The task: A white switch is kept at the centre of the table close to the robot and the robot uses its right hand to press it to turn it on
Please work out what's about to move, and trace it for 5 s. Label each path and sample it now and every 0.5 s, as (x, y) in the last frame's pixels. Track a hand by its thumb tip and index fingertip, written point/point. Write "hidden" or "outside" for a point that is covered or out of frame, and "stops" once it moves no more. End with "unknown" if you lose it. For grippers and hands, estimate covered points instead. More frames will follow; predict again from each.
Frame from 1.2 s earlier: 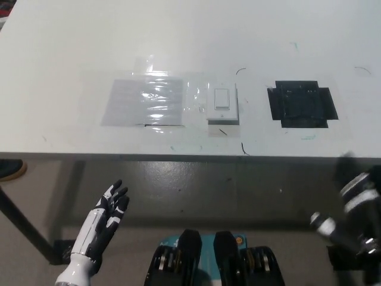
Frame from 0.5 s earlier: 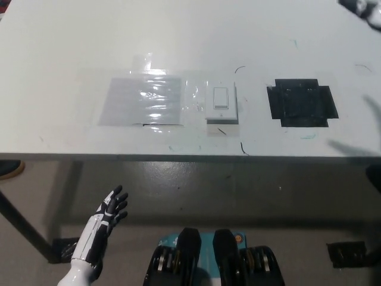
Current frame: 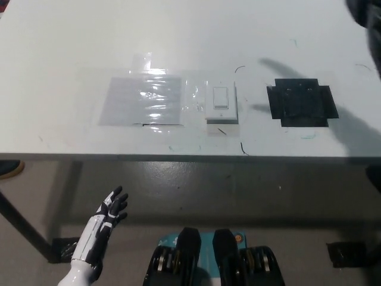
left hand: (118, 200)/(121, 187) (125, 205)/(121, 189) (125, 207)/(121, 191) (126, 208)/(121, 192) (126, 208)/(121, 192) (126, 208)/(121, 192) (126, 207)/(121, 191) (125, 207)/(120, 192) (125, 207)/(119, 191) (125, 206)/(120, 190) (125, 204)/(120, 188)
right hand: outside (202, 64)/(192, 6) (205, 99)/(184, 42) (211, 136)/(184, 86) (216, 138)/(188, 90) (224, 139)/(194, 92) (233, 142)/(202, 96) (238, 147)/(208, 102) (239, 148)/(210, 103) (240, 147)/(211, 102) (236, 145)/(207, 101)

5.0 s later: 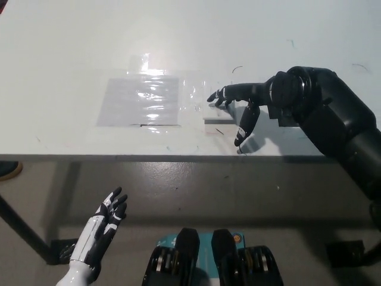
left hand: (125, 204)/(120, 188) (126, 203)/(121, 187) (126, 203)/(121, 187) (126, 203)/(121, 187) (127, 204)/(121, 187) (128, 205)/(121, 188) (129, 205)/(121, 188) (130, 203)/(121, 186) (130, 189)/(122, 172) (130, 172)/(123, 155) (121, 167)/(123, 154)
right hand: (236, 145)/(207, 101) (234, 138)/(206, 94) (233, 135)/(206, 91) (227, 117)/(198, 70) (223, 109)/(195, 60) (226, 131)/(200, 85) (228, 143)/(202, 99) (229, 80)/(207, 24) (283, 100)/(276, 27) (351, 144)/(361, 55) (282, 236)/(305, 172)

